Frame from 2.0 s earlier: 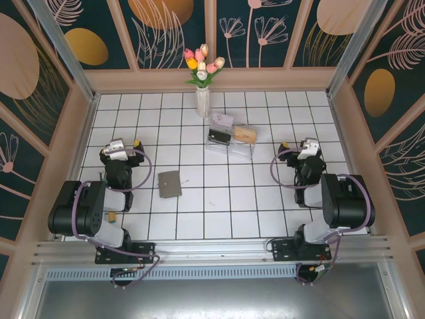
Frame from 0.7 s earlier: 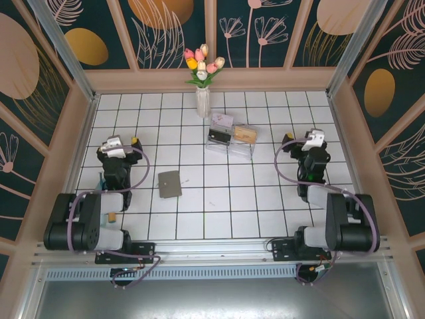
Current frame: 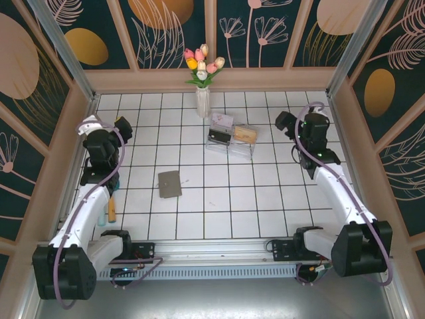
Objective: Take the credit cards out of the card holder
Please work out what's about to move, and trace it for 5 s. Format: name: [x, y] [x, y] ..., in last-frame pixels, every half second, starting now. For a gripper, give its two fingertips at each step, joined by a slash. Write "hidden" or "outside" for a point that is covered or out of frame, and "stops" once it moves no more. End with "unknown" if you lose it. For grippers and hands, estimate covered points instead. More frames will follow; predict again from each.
grey-brown card holder: [170, 184] [170, 184] [170, 184] [172, 184] [193, 184] [200, 183] [200, 183] [201, 184] [202, 192] stops
robot's left gripper: [97, 133]/[119, 120] [121, 150]/[141, 138] [146, 169]/[164, 160] [157, 181]/[171, 174] [179, 178]/[192, 173] [179, 168]/[196, 162] [152, 168]/[172, 158] [149, 171]/[168, 160] [161, 176]/[177, 167] [186, 198]/[193, 193] [188, 198]/[193, 195]
robot's right gripper: [284, 116]/[303, 129] [254, 125]/[273, 136] [231, 127]/[251, 136] [221, 132]/[240, 140] [220, 131]/[240, 139] [218, 141]/[234, 146] [192, 158]/[200, 159] [189, 166]/[194, 166] [198, 174]/[203, 174] [204, 170]/[208, 171] [205, 172]/[210, 173]

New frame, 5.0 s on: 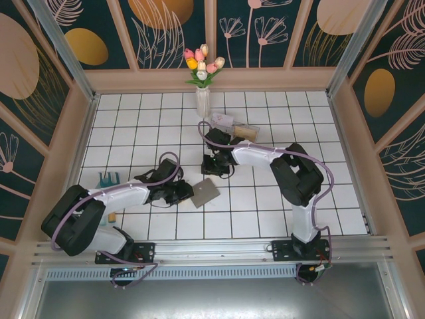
grey-brown card holder: [204, 193] [204, 190] [203, 189] [203, 188] [203, 187] [204, 186] [205, 184] stops
robot's left gripper: [189, 196]/[192, 194] [192, 181]/[193, 181] [186, 172]/[192, 171] [186, 195]/[194, 189] [193, 194]/[199, 189] [199, 187]/[201, 186] stops
robot's right gripper: [205, 172]/[210, 173] [210, 176]/[215, 176] [213, 178]/[220, 178] [210, 183]/[216, 183] [210, 187]/[216, 187] [211, 186]/[217, 186] [207, 180]/[214, 181] [206, 181]/[213, 181] [219, 175]/[225, 175] [212, 172]/[222, 173] [212, 176]/[219, 176]

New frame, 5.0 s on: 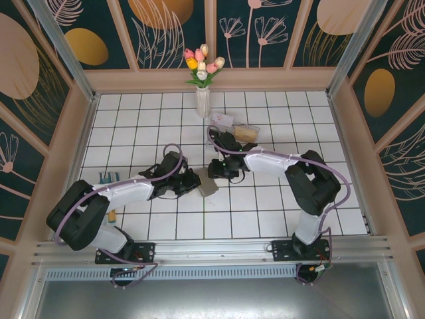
grey-brown card holder: [204, 182] [204, 182] [205, 177] [201, 174] [199, 175] [203, 175] [205, 175] [207, 175] [208, 175] [208, 175] [212, 174]
robot's left gripper: [199, 184]/[200, 183] [199, 184]/[200, 183] [185, 177]/[200, 168] [171, 169]/[188, 156] [172, 172]/[188, 159] [184, 173]/[198, 162] [194, 171]/[209, 163] [194, 175]/[211, 167] [198, 175]/[215, 168] [202, 175]/[219, 168] [212, 174]/[227, 166]
robot's right gripper: [211, 175]/[219, 175] [212, 176]/[215, 176] [216, 171]/[217, 171] [207, 164]/[208, 164] [208, 163]/[209, 163] [231, 173]/[231, 173] [233, 175]/[233, 175] [234, 175]/[234, 175] [233, 174]/[236, 175] [236, 160]/[244, 163] [237, 155]/[245, 159]

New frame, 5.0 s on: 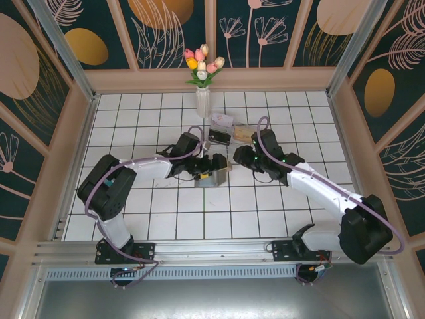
robot's left gripper: [212, 174]/[227, 167] [218, 172]/[228, 166] [225, 168]/[229, 165] [225, 170]/[232, 166] [223, 174]/[228, 171] [223, 174]/[226, 173] [223, 174]/[227, 173] [222, 175]/[227, 173] [213, 172]/[220, 169] [193, 174]/[203, 170] [194, 178]/[204, 174]
robot's right gripper: [237, 155]/[245, 159] [240, 156]/[245, 158] [236, 164]/[239, 165] [238, 169]/[241, 170] [239, 168]/[242, 169] [234, 166]/[235, 167] [225, 160]/[226, 161] [228, 164]/[229, 164] [231, 171]/[233, 171] stops

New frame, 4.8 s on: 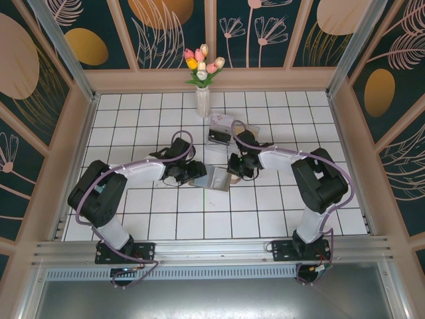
robot's left gripper: [194, 178]/[204, 174] [195, 178]/[206, 174] [200, 179]/[210, 175] [201, 178]/[211, 174] [204, 175]/[213, 171] [210, 174]/[217, 172] stops
robot's right gripper: [230, 171]/[232, 172] [230, 172]/[231, 173] [230, 172]/[231, 173] [230, 172]/[231, 173] [230, 172]/[231, 173] [226, 159]/[230, 161] [218, 159]/[223, 161] [215, 163]/[219, 165] [214, 165]/[219, 167] stops

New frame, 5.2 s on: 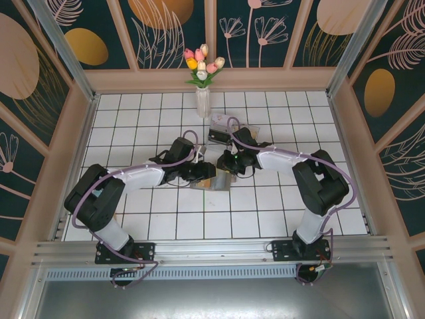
robot's right gripper: [218, 167]/[222, 169] [220, 167]/[224, 169] [221, 163]/[228, 166] [220, 163]/[225, 166] [225, 161]/[230, 164] [222, 167]/[226, 169] [224, 173]/[227, 174] [225, 174]/[228, 175] [228, 172]/[231, 173] stops

